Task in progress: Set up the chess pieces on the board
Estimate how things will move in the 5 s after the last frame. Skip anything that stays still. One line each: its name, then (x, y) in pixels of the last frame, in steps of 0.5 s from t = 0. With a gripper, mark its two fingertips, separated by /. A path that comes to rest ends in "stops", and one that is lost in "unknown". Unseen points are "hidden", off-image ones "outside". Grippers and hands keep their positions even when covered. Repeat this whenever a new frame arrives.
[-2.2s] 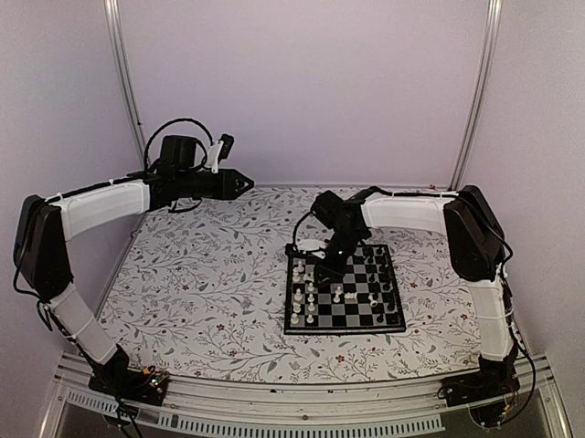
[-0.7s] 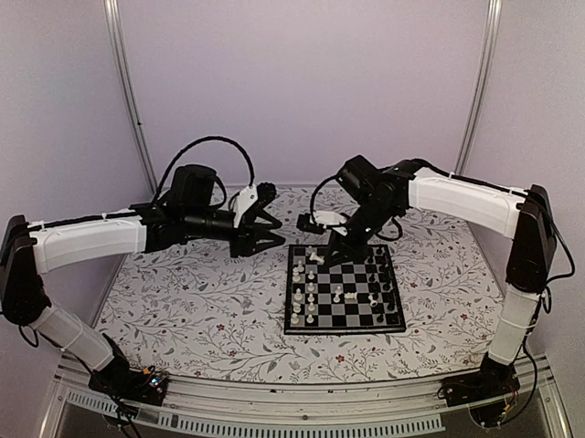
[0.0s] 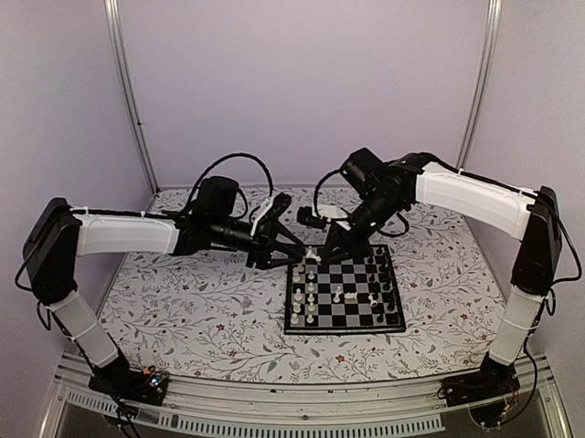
white chess king: (314, 256) (312, 255) (316, 235) (312, 209) (310, 209) (311, 205) (311, 205) (310, 199) (307, 206) (305, 248) (304, 274)
robot's left gripper: (302, 247)/(301, 260) (310, 255)/(309, 260) (313, 233)/(312, 235) (308, 214)/(306, 211) (306, 212)/(304, 207) (306, 208)/(303, 203) (306, 208)/(304, 203) (306, 208)/(304, 204) (265, 159)/(266, 152) (205, 176)/(234, 178) (197, 180)/(226, 180)
robot's right gripper: (324, 263)/(324, 260) (321, 263)/(320, 260) (322, 254)/(321, 241) (323, 203)/(324, 186) (314, 206)/(316, 190) (319, 211)/(321, 197) (315, 211)/(316, 203) (315, 208)/(315, 205) (321, 196)/(321, 192) (312, 250)/(312, 247) (310, 274)/(309, 271)

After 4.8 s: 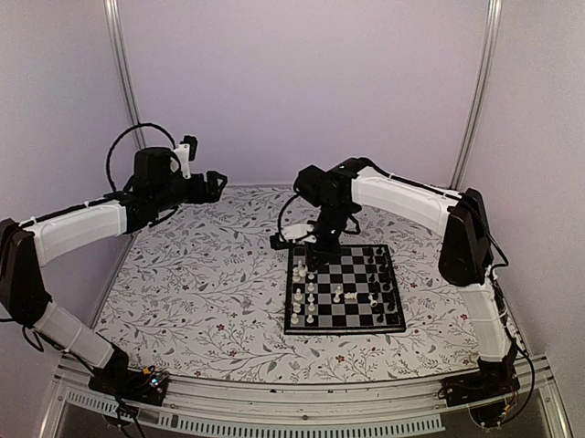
white chess king: (304, 271) (303, 278) (301, 283) (304, 285) (302, 285) stops
robot's left gripper: (197, 179)/(226, 180) (197, 180)/(226, 180) (199, 180)/(227, 180) (201, 180)/(228, 180) (202, 181)/(230, 182) (203, 182)/(230, 182) (204, 183)/(231, 183) (209, 183)/(234, 184) (233, 184)/(250, 189) (252, 196)/(267, 201) (252, 198)/(267, 202)
robot's right gripper: (311, 270)/(311, 267) (309, 278)/(308, 275) (308, 283)/(308, 280) (307, 283)/(306, 278) (305, 282)/(304, 279) (300, 284)/(300, 281) (299, 285)/(298, 278) (305, 281)/(304, 270) (355, 284)/(357, 274) (354, 294)/(355, 283) (355, 298)/(357, 286)

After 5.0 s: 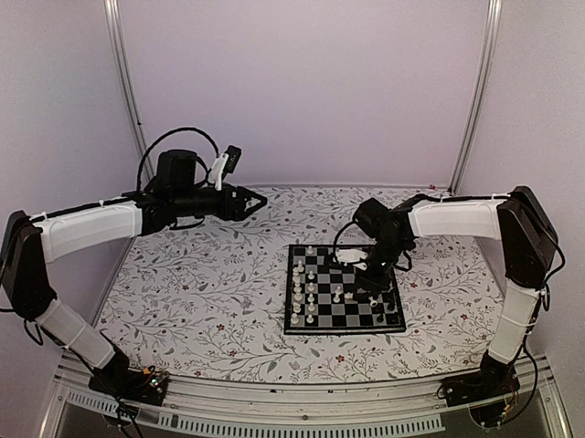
white chess knight: (351, 296) (351, 296) (348, 289) (330, 243) (323, 228) (322, 226) (321, 234) (321, 230) (322, 229) (320, 217) (303, 239)
robot's left gripper: (252, 198)/(267, 202) (259, 206)/(274, 209) (272, 208)/(285, 209) (295, 224)/(304, 219) (311, 235)/(316, 229) (312, 232)/(317, 224) (316, 227)/(319, 219) (317, 232)/(319, 227) (319, 232)/(320, 231) (319, 219)/(320, 219) (298, 237)/(299, 238)
robot's right gripper: (355, 299)/(357, 287) (355, 300)/(356, 292) (354, 294)/(354, 289) (335, 246)/(336, 240) (327, 233)/(328, 227) (327, 232)/(328, 227) (325, 239)/(326, 234) (325, 235)/(326, 230) (325, 234)/(326, 229) (337, 233)/(341, 219) (362, 238)/(368, 227)

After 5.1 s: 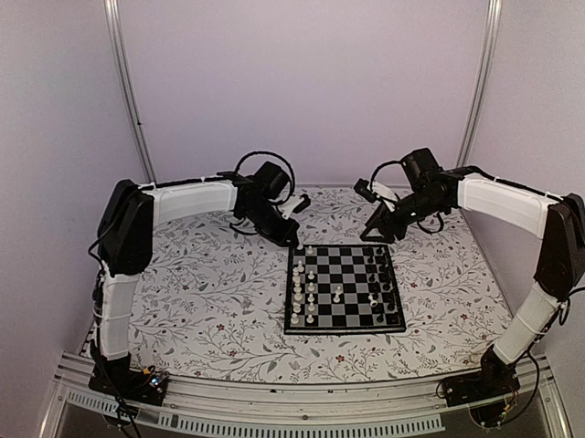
white chess knight: (299, 245) (302, 256) stops
robot's left gripper: (296, 245)/(297, 246) (299, 256)/(300, 256) (297, 257)/(298, 258) (294, 256)/(302, 260) (279, 230)/(289, 237) (270, 234)/(281, 242) (276, 230)/(287, 239) (276, 233)/(288, 243) (280, 238)/(292, 248) stops
robot's right gripper: (362, 238)/(367, 227) (361, 240)/(366, 229) (359, 245)/(365, 233) (359, 246)/(365, 234) (380, 287)/(383, 278) (376, 299)/(377, 291) (375, 306)/(377, 298) (374, 306)/(377, 298) (371, 309)/(374, 301) (365, 313)/(367, 304) (365, 314)/(367, 305)

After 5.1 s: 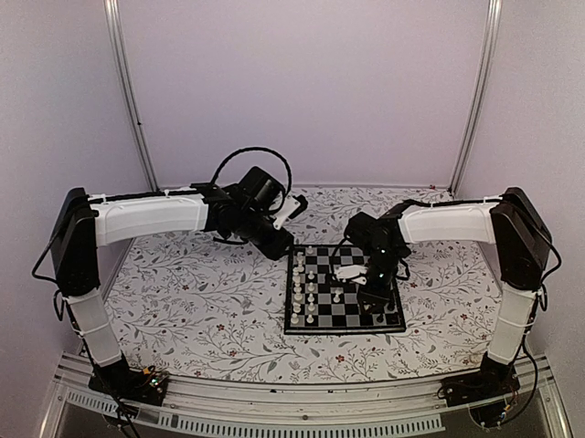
white chess rook: (367, 307) (367, 307) (350, 292) (324, 245) (317, 237) (317, 238) (319, 234) hidden hidden hidden (300, 251)
robot's left gripper: (281, 242)/(293, 252) (279, 241)/(291, 251) (274, 228)/(287, 237) (283, 219)/(292, 221) (307, 237)/(311, 237) (316, 240)/(318, 240) (316, 238)/(318, 238) (294, 226)/(297, 228) (297, 231)/(300, 232) (300, 236)/(302, 238) (298, 243)/(300, 245)
robot's right gripper: (365, 313)/(367, 305) (366, 311)/(368, 304) (352, 297)/(352, 292) (324, 249)/(324, 244) (319, 246)/(319, 241) (317, 248)/(317, 244) (326, 256)/(327, 242) (382, 250)/(389, 235) (382, 246)/(391, 231) (381, 249)/(390, 234) (380, 254)/(389, 239)

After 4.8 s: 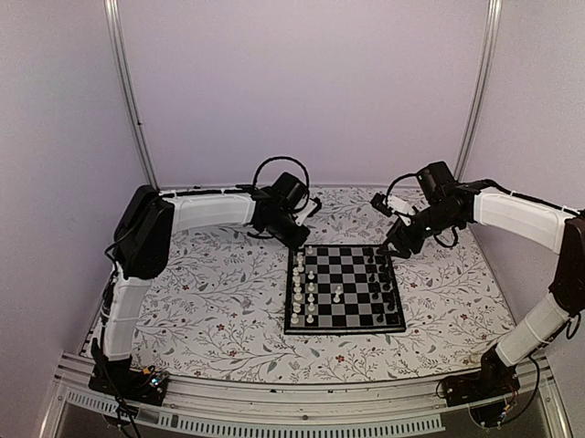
robot's left gripper: (299, 241)/(301, 242) (298, 244)/(301, 246) (295, 244)/(302, 249) (299, 218)/(308, 225) (335, 258)/(343, 267) (339, 272)/(346, 279) (336, 282)/(342, 288) (338, 285)/(340, 287) (321, 259)/(323, 261) (313, 250)/(314, 251) (312, 253)/(315, 255)
robot's right gripper: (380, 252)/(389, 237) (380, 255)/(389, 240) (380, 255)/(389, 240) (381, 246)/(397, 222) (399, 222)/(422, 203) (398, 221)/(420, 202) (397, 221)/(419, 202) (396, 221)/(418, 203) stops

